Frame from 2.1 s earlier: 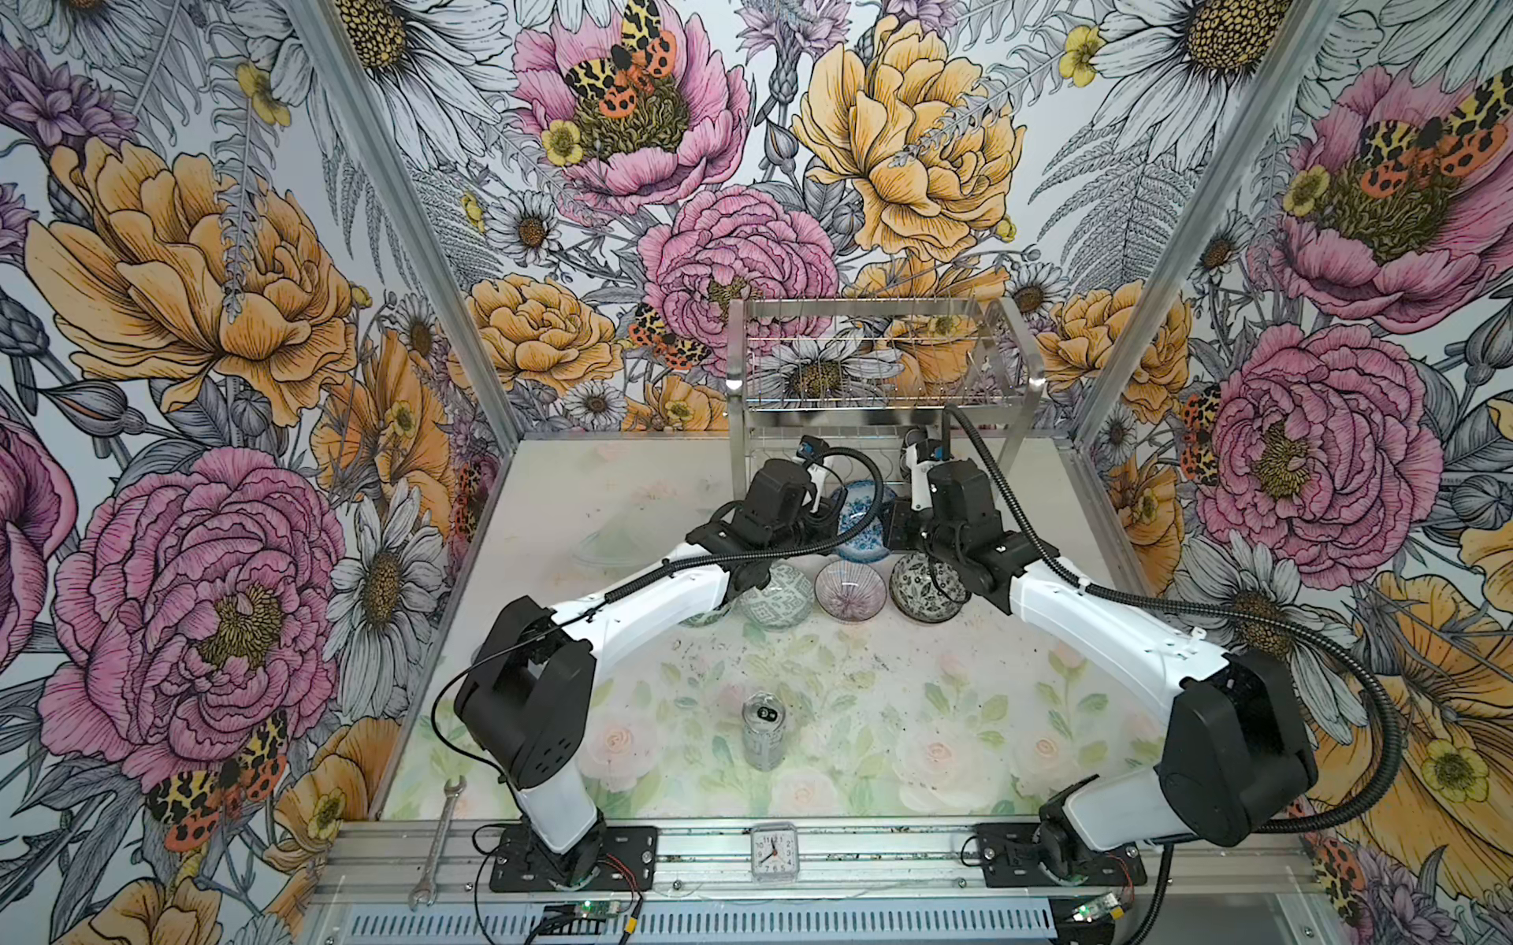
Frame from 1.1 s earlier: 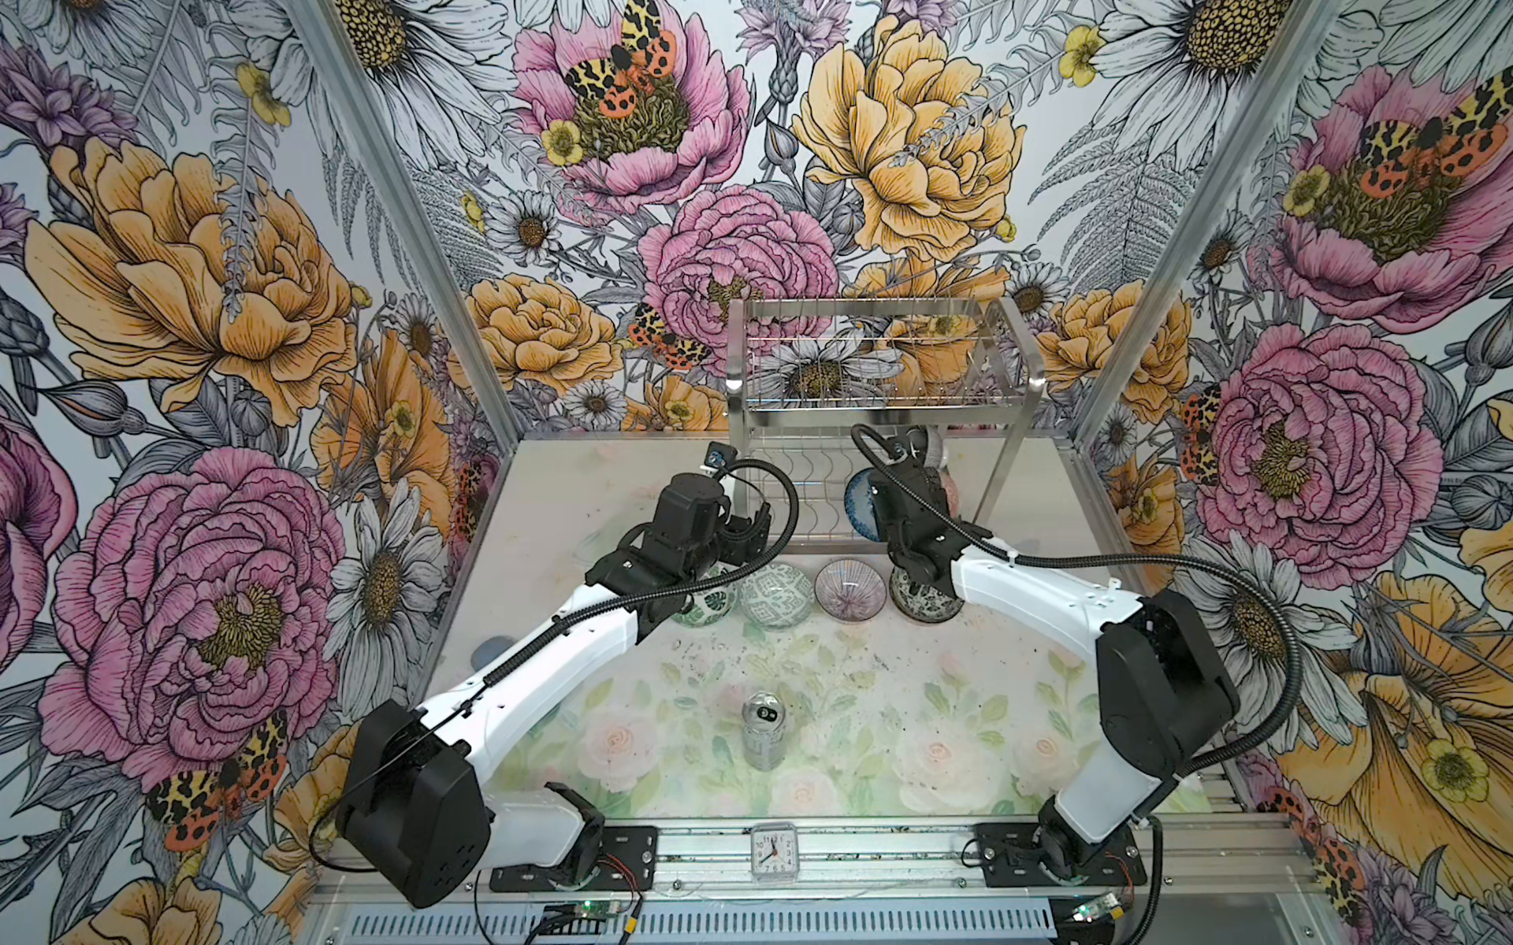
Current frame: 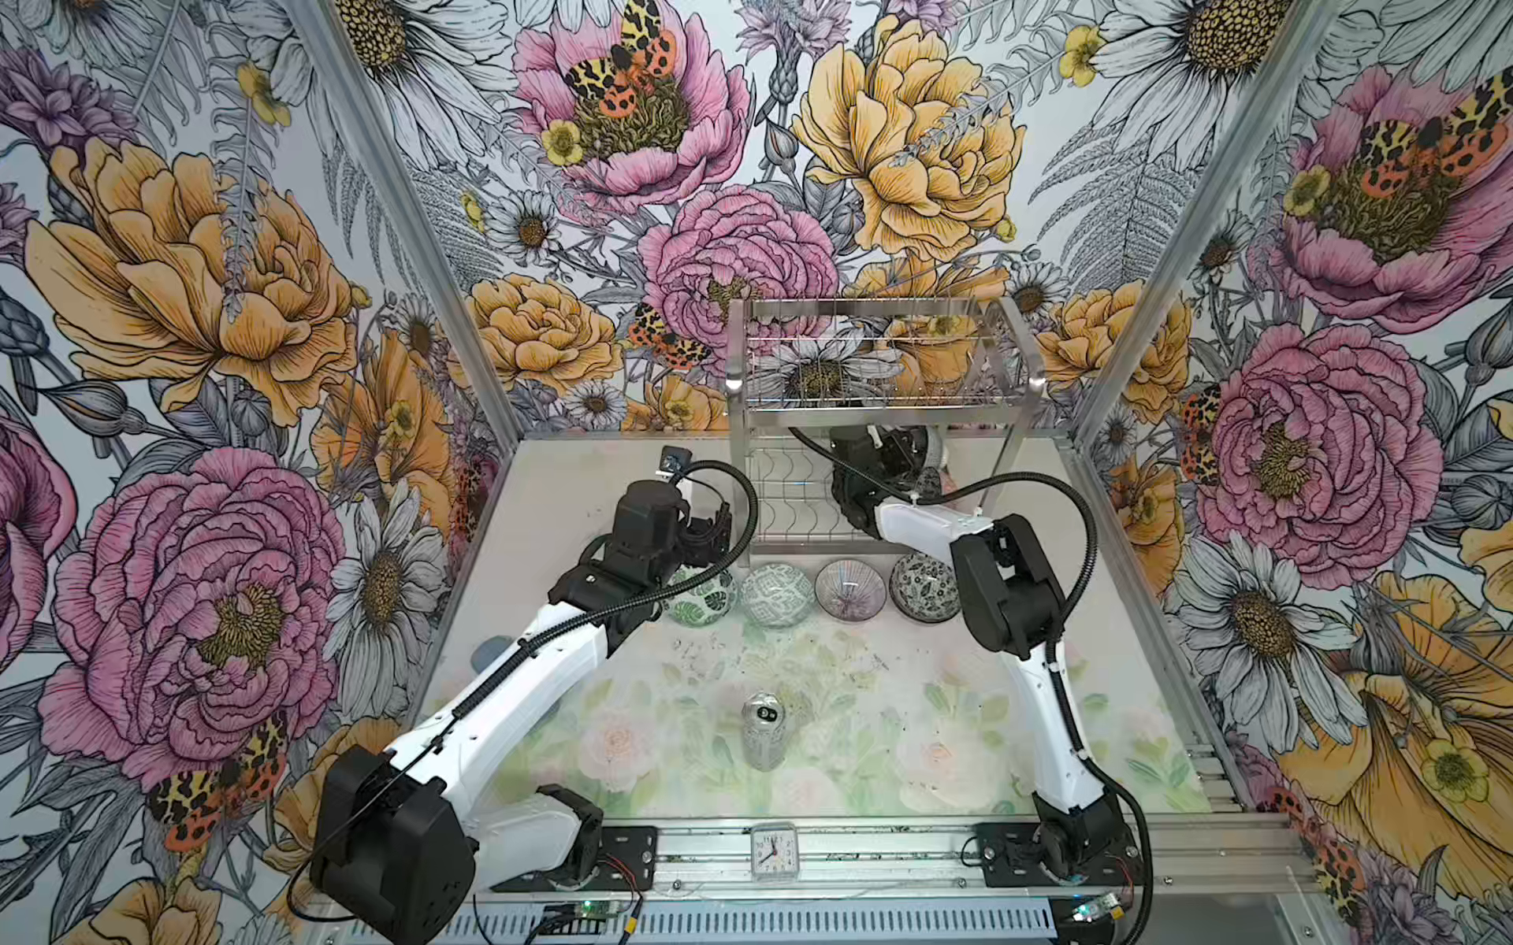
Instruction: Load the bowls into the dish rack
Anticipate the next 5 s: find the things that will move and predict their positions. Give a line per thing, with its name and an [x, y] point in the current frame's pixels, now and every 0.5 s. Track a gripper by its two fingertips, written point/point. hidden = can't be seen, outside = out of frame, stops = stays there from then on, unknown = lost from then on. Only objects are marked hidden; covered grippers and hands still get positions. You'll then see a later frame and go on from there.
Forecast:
left gripper: [726, 510]/[723, 543] [726, 510]/[723, 543] [726, 511]/[723, 544] [725, 516]/[723, 549] [722, 519]/[719, 552] [726, 522]/[723, 555] [752, 539]/[749, 569] [794, 529]/[792, 560] [835, 541]/[828, 568] [875, 553]/[865, 575] [909, 562]/[894, 581]
right gripper: [889, 456]/[901, 461] [881, 449]/[894, 454] [879, 449]/[894, 454] [875, 449]/[896, 454] [875, 449]/[896, 454] [870, 454]/[896, 461] [851, 498]/[877, 494] [882, 536]/[901, 548] [911, 540]/[924, 556] [941, 543]/[948, 563] [965, 546]/[967, 569]

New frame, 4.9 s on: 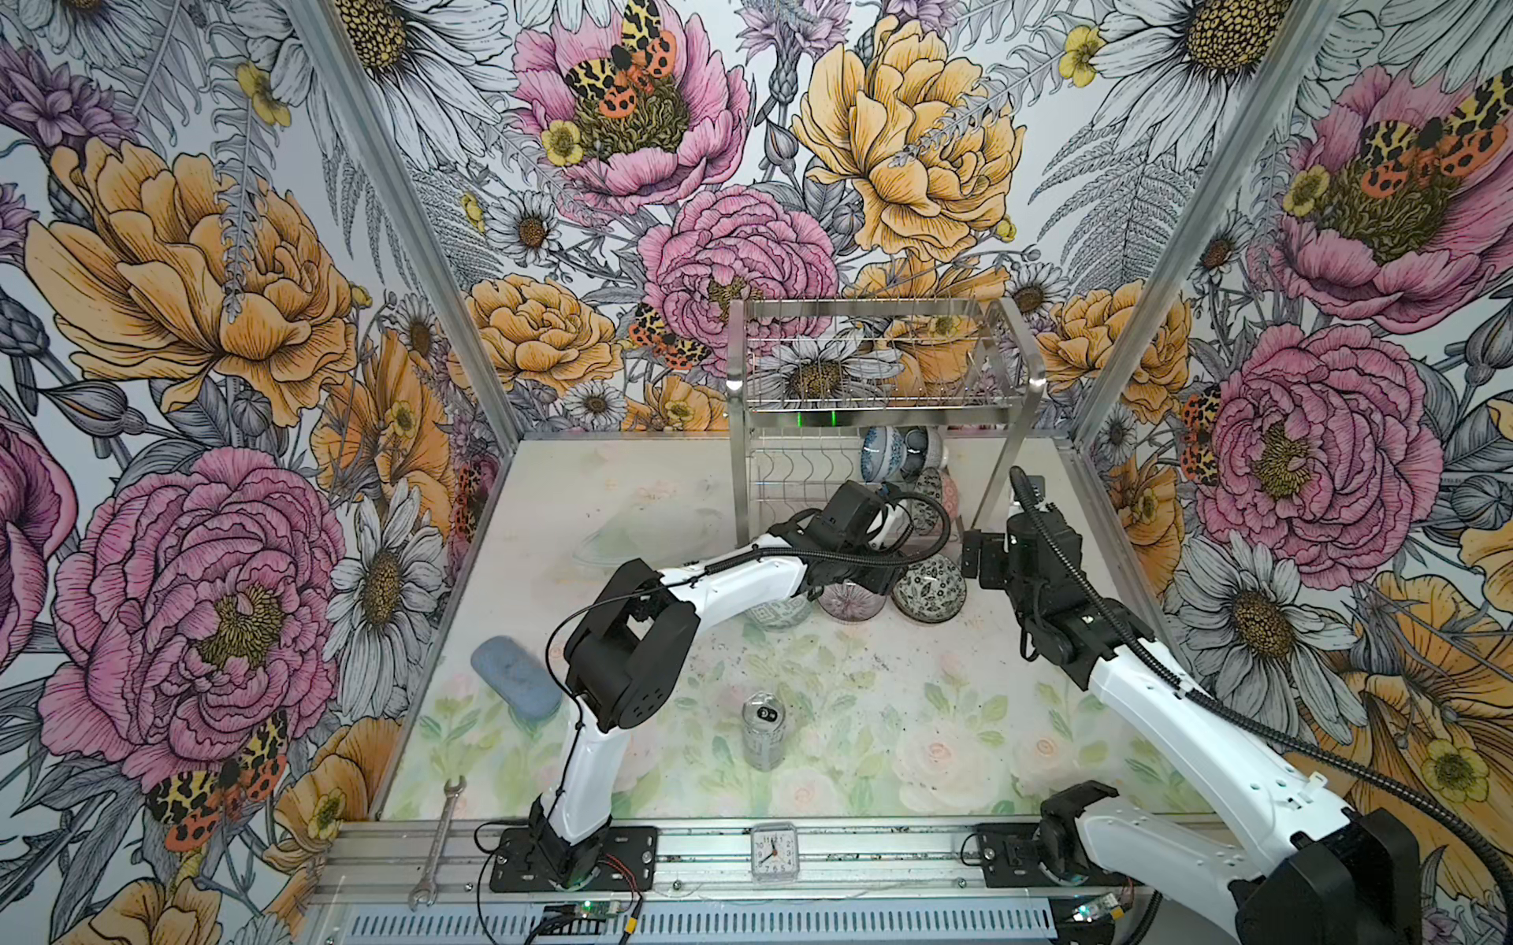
black and white floral bowl: [927, 586] [927, 586] [927, 586] [927, 586] [928, 584] [930, 570] [914, 542] [865, 524] [860, 521] [860, 520] [879, 508]
left gripper: [908, 562]/[894, 581] [912, 562]/[898, 579] [911, 564]/[898, 579] [909, 566]/[898, 579] [909, 565]/[899, 577] [910, 551]/[901, 563] [891, 524]/[882, 536] [844, 510]/[837, 524] [839, 509]/[833, 523] [834, 505]/[829, 525] [795, 517]/[792, 545]
right gripper: [965, 546]/[967, 569] [965, 546]/[967, 569] [967, 546]/[969, 569] [968, 546]/[971, 569] [970, 546]/[973, 569] [972, 545]/[974, 569] [953, 539]/[955, 566] [894, 520]/[896, 550] [881, 518]/[885, 542] [882, 520]/[885, 537] [897, 511]/[904, 522]

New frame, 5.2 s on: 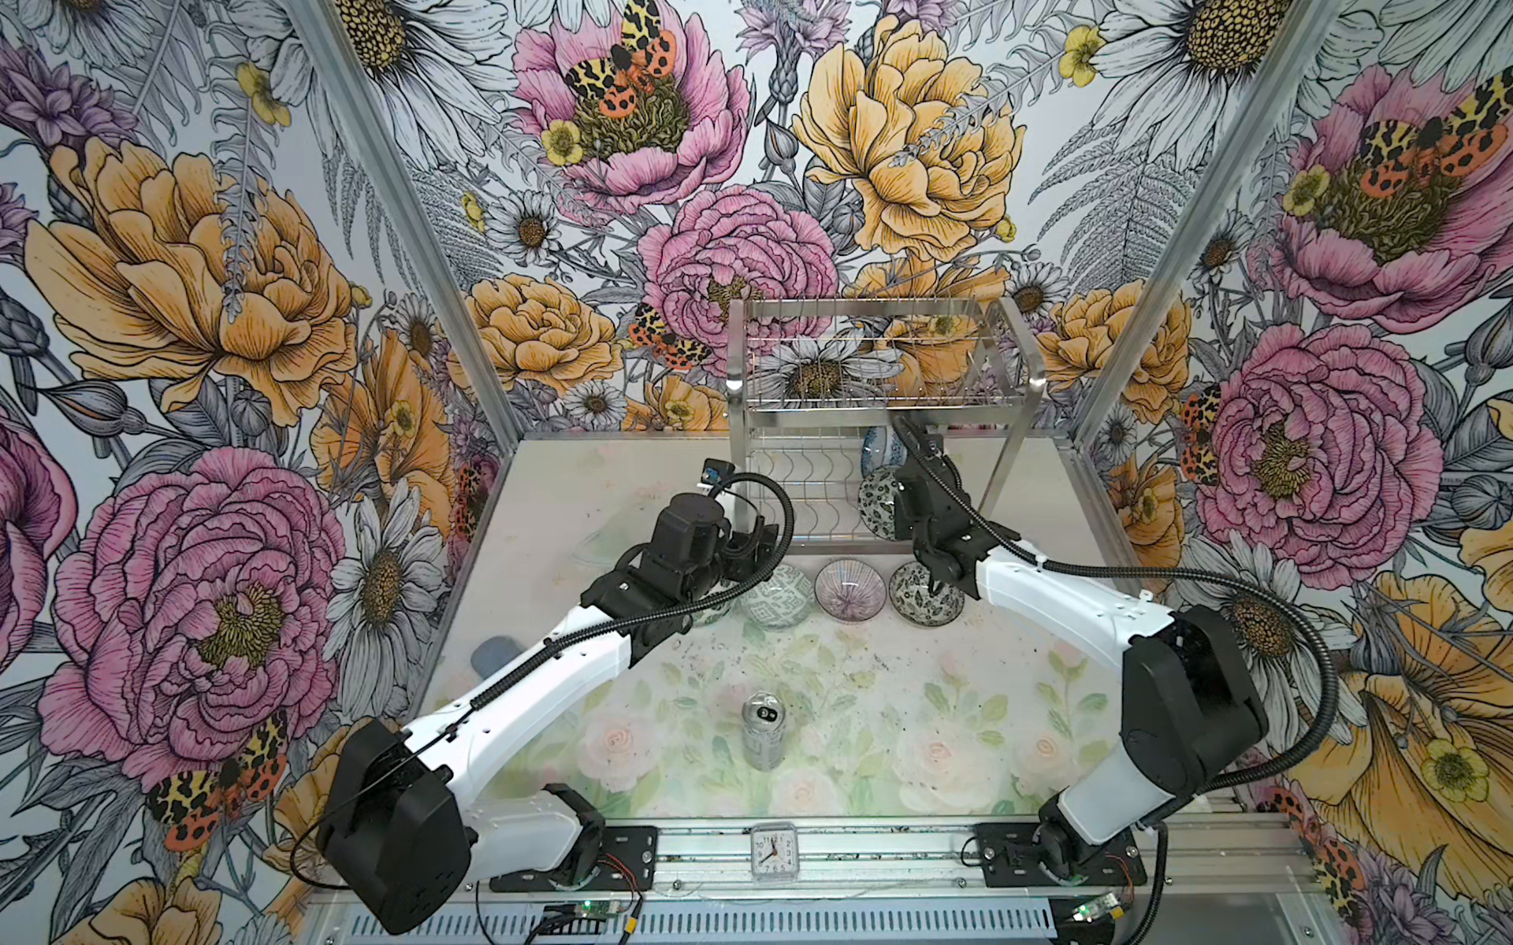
left gripper: [771, 527]/[768, 558] [735, 531]/[732, 562] [723, 534]/[721, 565] [719, 534]/[716, 565] [719, 534]/[716, 565] [717, 537]/[714, 568] [714, 540]/[712, 571] [712, 541]/[710, 572] [702, 550]/[702, 581] [692, 580]/[689, 607] [688, 595]/[681, 619]
right gripper: [905, 503]/[915, 513] [896, 498]/[908, 504] [894, 494]/[905, 498] [889, 491]/[901, 496] [884, 491]/[898, 496] [881, 491]/[898, 496] [878, 491]/[898, 496] [873, 491]/[896, 496] [863, 505]/[887, 513] [867, 519]/[886, 536] [872, 524]/[887, 548]

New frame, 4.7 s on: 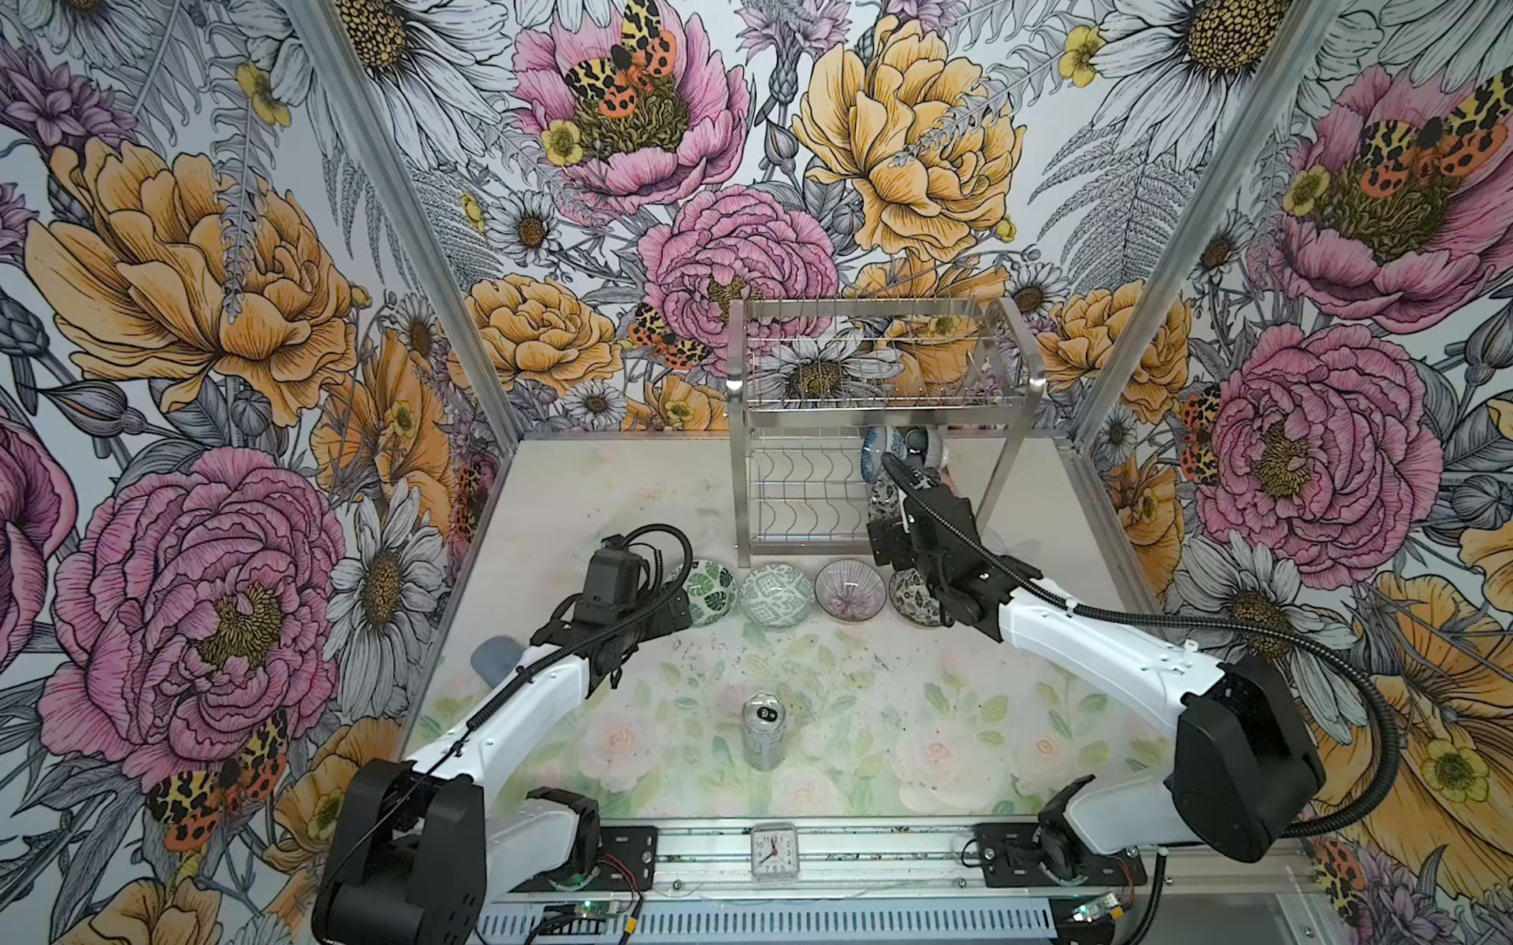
green leaf bowl: [702, 591] [702, 591] [702, 591] [702, 592] [709, 589] [738, 576] [787, 580] [812, 564] [819, 558] [825, 558] hidden
left gripper: [688, 593]/[683, 619] [688, 596]/[680, 619] [685, 600]/[677, 616] [681, 600]/[674, 612] [683, 592]/[676, 604] [709, 574]/[704, 588] [758, 576]/[754, 590] [783, 561]/[779, 576] [789, 556]/[784, 570] [787, 546]/[782, 571] [752, 528]/[748, 561]
right gripper: [870, 524]/[886, 546] [873, 524]/[888, 549] [880, 527]/[891, 554] [887, 528]/[895, 558] [890, 527]/[897, 559] [894, 527]/[901, 562] [864, 537]/[877, 574] [843, 544]/[855, 580] [841, 550]/[851, 574] [848, 552]/[854, 569] [849, 534]/[857, 545]

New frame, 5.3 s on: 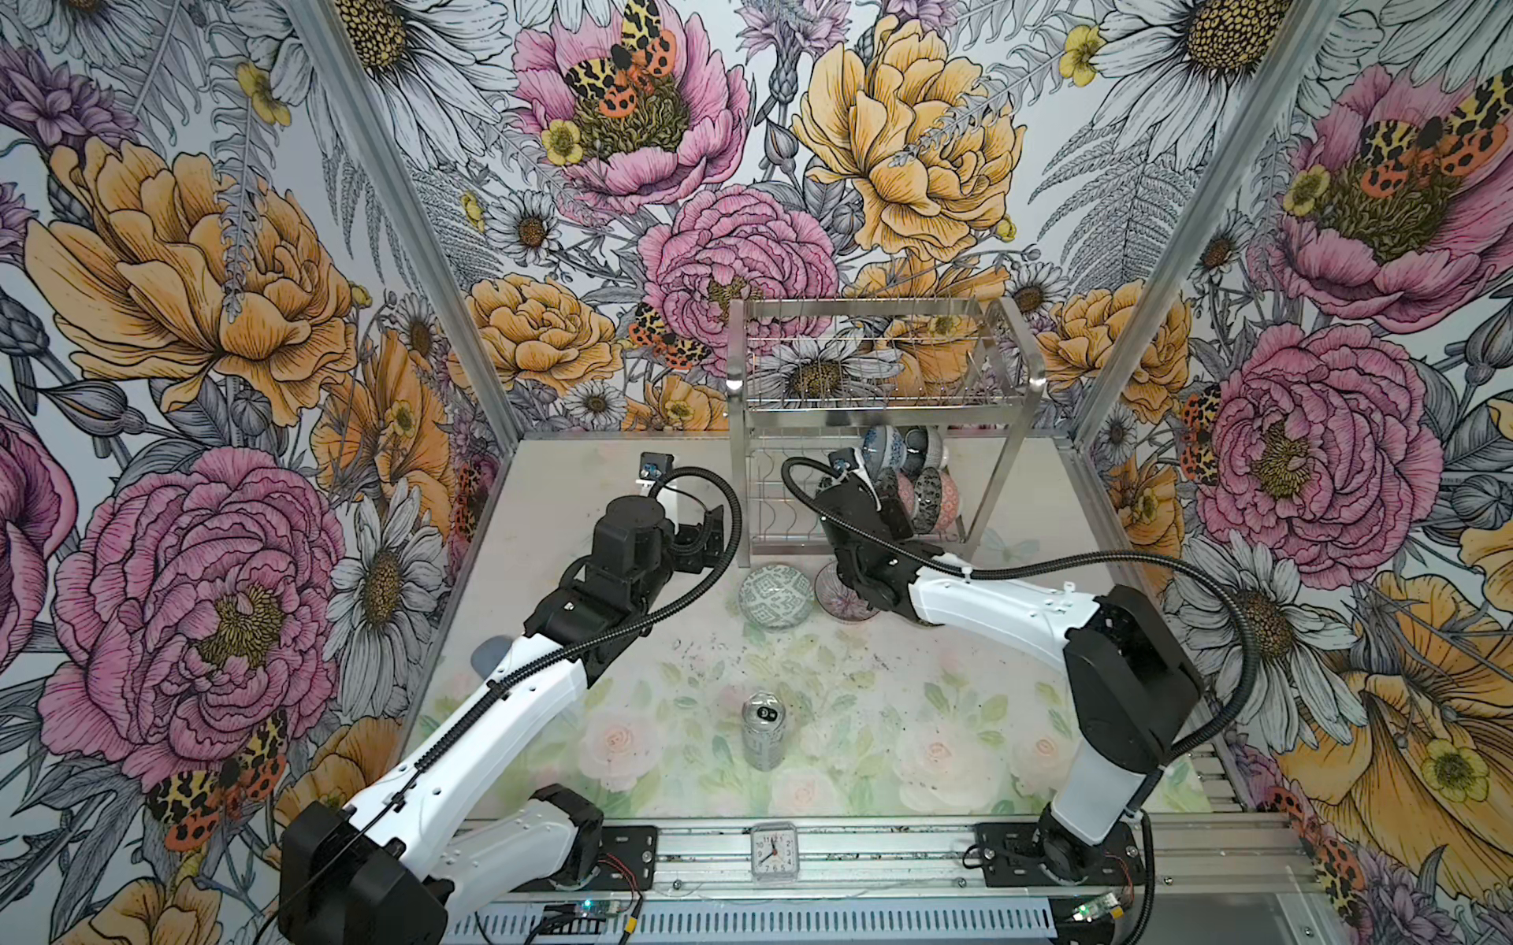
left gripper: [719, 515]/[716, 550] [713, 525]/[710, 560] [707, 527]/[704, 562] [707, 527]/[704, 562] [707, 527]/[704, 562] [709, 528]/[706, 563] [714, 532]/[712, 567] [721, 537]/[719, 571] [729, 550]/[727, 583] [751, 581]/[747, 610] [764, 595]/[757, 618]
right gripper: [846, 515]/[858, 522] [843, 484]/[855, 491] [839, 458]/[851, 463] [841, 451]/[853, 455] [838, 448]/[854, 454] [837, 449]/[859, 456] [844, 456]/[868, 463] [863, 482]/[888, 491] [866, 517]/[884, 541] [877, 534]/[889, 564] [880, 536]/[891, 567]

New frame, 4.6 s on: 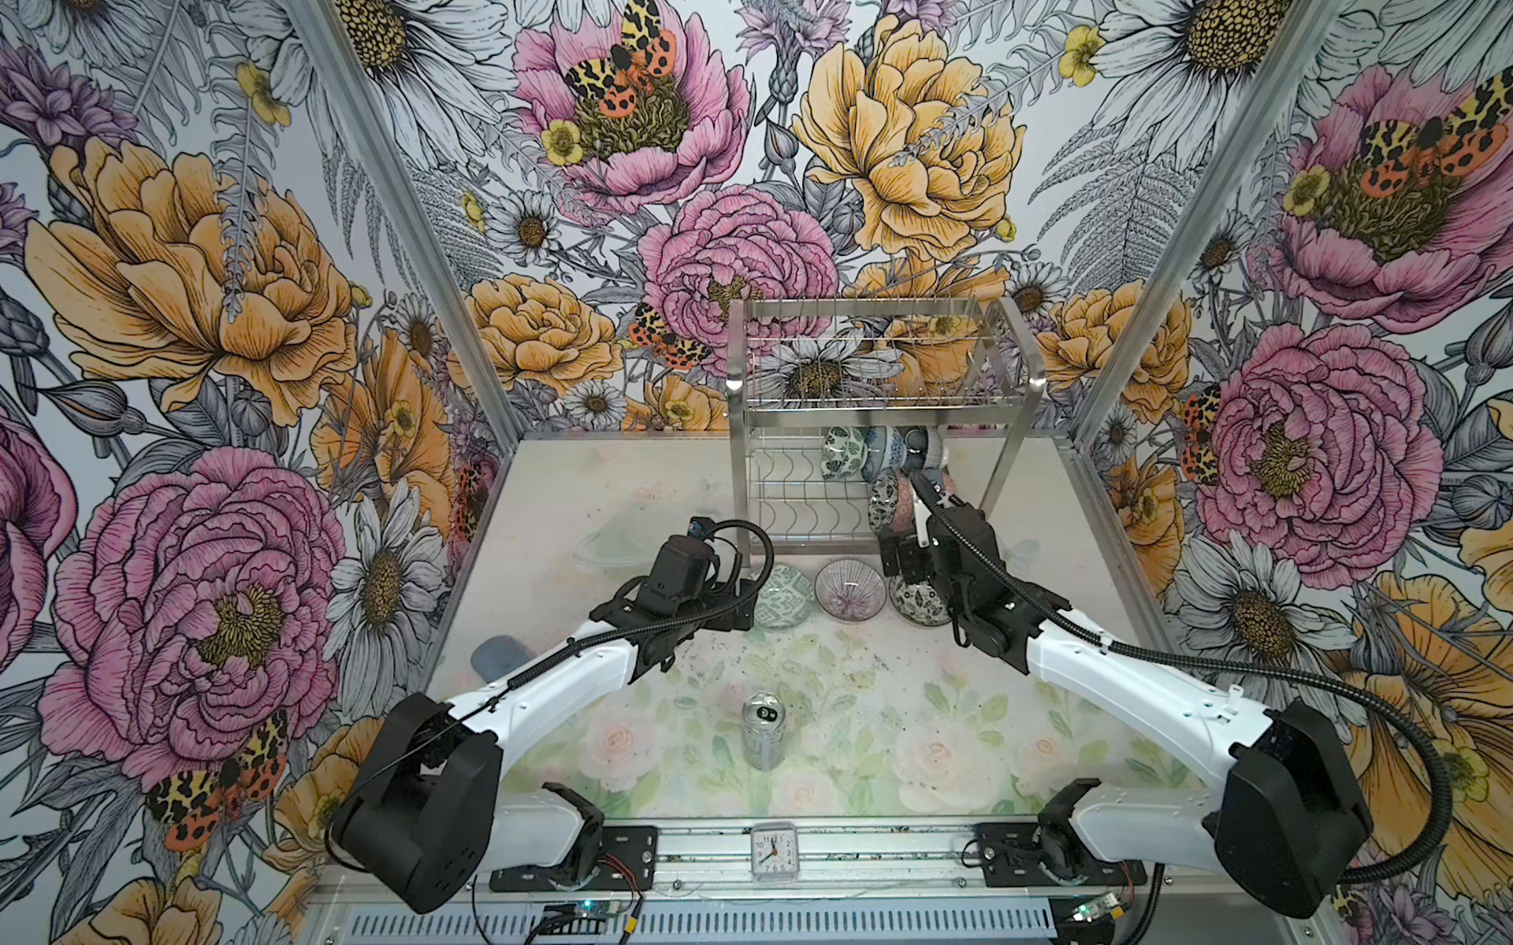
pale green patterned bowl: [775, 593] [775, 595] [777, 601] [764, 605] [785, 546] [809, 524] [818, 528] [825, 534] [855, 517] hidden hidden
left gripper: [756, 588]/[752, 617] [766, 596]/[758, 619] [764, 599]/[755, 616] [745, 598]/[738, 612] [760, 541]/[755, 555] [782, 522]/[778, 536] [792, 524]/[787, 542] [790, 522]/[785, 555] [751, 515]/[748, 548] [735, 506]/[733, 539] [722, 498]/[720, 533]
right gripper: [880, 536]/[891, 567] [880, 536]/[891, 567] [880, 536]/[891, 567] [880, 536]/[891, 567] [852, 526]/[868, 567] [831, 523]/[848, 561] [835, 524]/[847, 557] [842, 529]/[849, 546] [872, 521]/[879, 534] [883, 506]/[893, 515] [872, 496]/[884, 503]

